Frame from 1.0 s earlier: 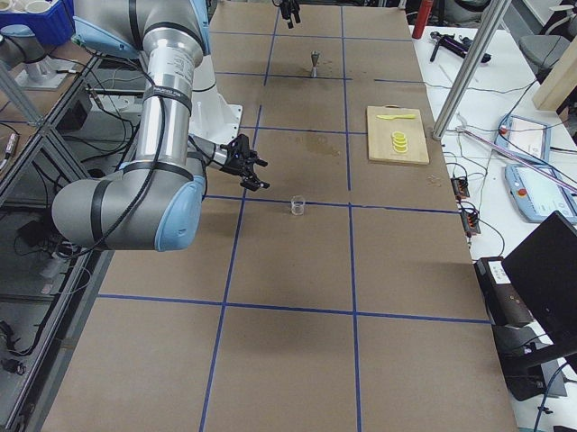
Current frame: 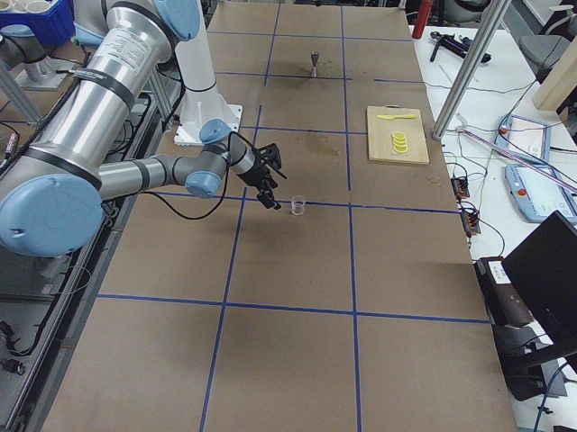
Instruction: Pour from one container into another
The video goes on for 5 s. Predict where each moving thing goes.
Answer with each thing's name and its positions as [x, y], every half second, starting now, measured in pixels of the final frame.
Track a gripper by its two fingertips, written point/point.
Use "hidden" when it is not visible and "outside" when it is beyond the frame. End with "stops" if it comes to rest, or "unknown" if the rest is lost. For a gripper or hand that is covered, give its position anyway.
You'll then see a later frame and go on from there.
robot's left gripper: [326, 1]/[318, 11] outside outside outside outside outside outside/[329, 0] outside/[322, 3] stops
robot's right gripper: [276, 188]/[279, 208] [281, 211]/[287, 235] [305, 232]/[316, 259] [318, 253]/[327, 286] [318, 279]/[324, 312] [326, 297]/[330, 331] [334, 291]/[337, 325] stops

